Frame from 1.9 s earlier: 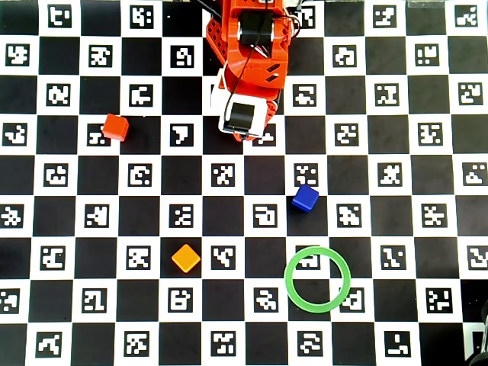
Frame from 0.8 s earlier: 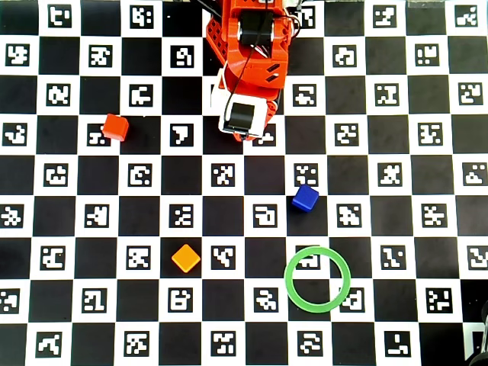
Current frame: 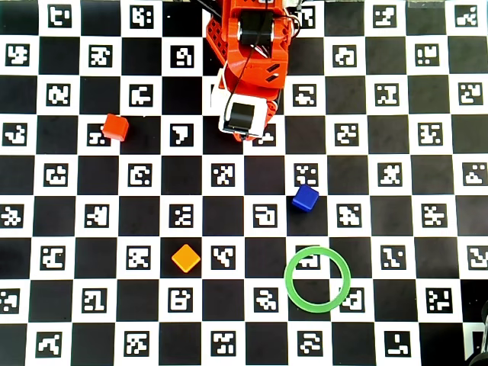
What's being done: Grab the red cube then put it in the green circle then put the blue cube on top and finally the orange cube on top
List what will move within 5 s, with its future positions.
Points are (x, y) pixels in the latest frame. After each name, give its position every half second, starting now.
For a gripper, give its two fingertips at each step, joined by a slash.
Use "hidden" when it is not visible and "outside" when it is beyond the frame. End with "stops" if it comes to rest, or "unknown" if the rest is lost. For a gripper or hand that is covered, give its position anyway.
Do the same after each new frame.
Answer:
red robot gripper: (249, 139)/(239, 139) (249, 139)/(239, 139) (249, 139)/(239, 139) (249, 139)/(239, 139) (248, 138)/(239, 137) (248, 137)/(240, 133) (232, 136)/(226, 127) (173, 141)/(175, 119) (115, 144)/(125, 111) (90, 144)/(103, 106) (98, 144)/(109, 106)

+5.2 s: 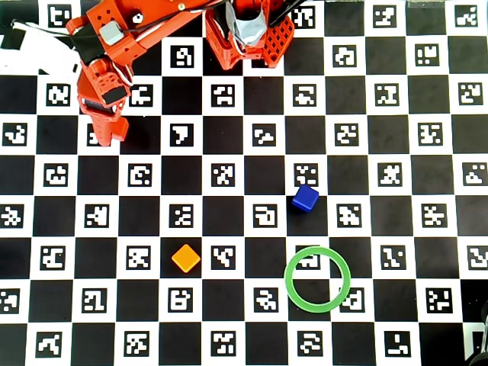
red robot gripper: (104, 146)/(114, 108) (111, 149)/(118, 112) (109, 158)/(118, 118) (109, 154)/(118, 120) (113, 144)/(119, 120) (116, 142)/(121, 121) (120, 148)/(125, 128) (160, 177)/(165, 156) (226, 217)/(228, 196) (266, 243)/(267, 222) (301, 267)/(300, 245)

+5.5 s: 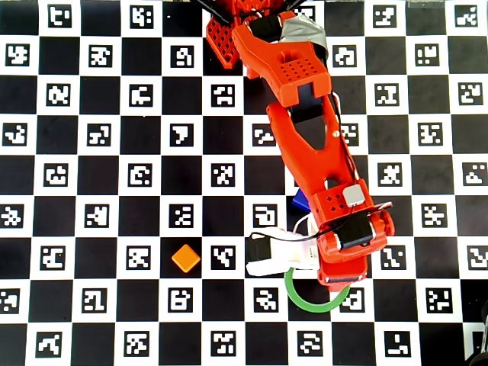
red robot gripper: (335, 290)/(332, 268) (333, 294)/(330, 271) (321, 298)/(318, 274) (321, 302)/(317, 272) (321, 314)/(316, 271) (321, 321)/(316, 271) (315, 318)/(311, 265) (294, 299)/(295, 242) (267, 257)/(272, 200) (272, 221)/(280, 170) (287, 203)/(298, 159)

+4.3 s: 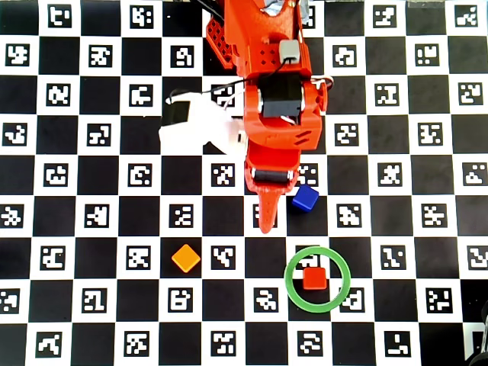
red robot gripper: (265, 233)/(271, 178) (280, 208)/(290, 161) (292, 209)/(304, 167) (297, 220)/(311, 182) (291, 224)/(307, 189) (292, 226)/(309, 191) (293, 227)/(310, 191) (298, 220)/(310, 193) (297, 219)/(307, 195) (293, 217)/(303, 194) (288, 215)/(298, 194)

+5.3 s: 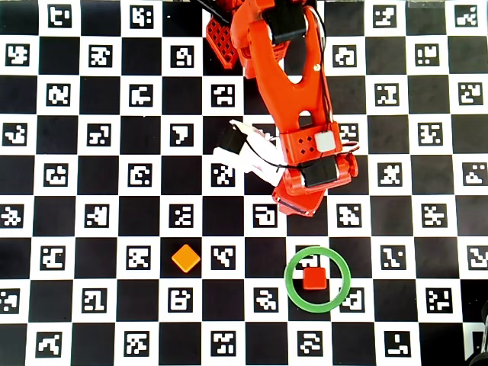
red robot gripper: (285, 213)/(294, 193) (284, 213)/(290, 192) (282, 212)/(286, 191) (310, 220)/(306, 198) (322, 238)/(315, 215) (323, 261)/(317, 238) (323, 285)/(319, 261) (323, 295)/(320, 271) stops

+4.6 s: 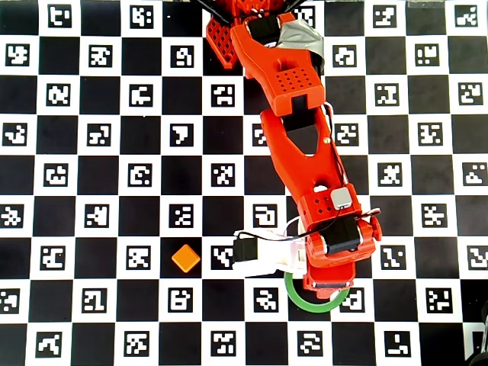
red robot gripper: (323, 297)/(320, 271) (324, 300)/(320, 271) (324, 306)/(320, 271) (327, 316)/(322, 268) (333, 307)/(326, 259) (264, 301)/(268, 249) (205, 294)/(219, 241) (188, 290)/(206, 244) (170, 285)/(193, 246) (162, 283)/(187, 250) (163, 286)/(188, 253)

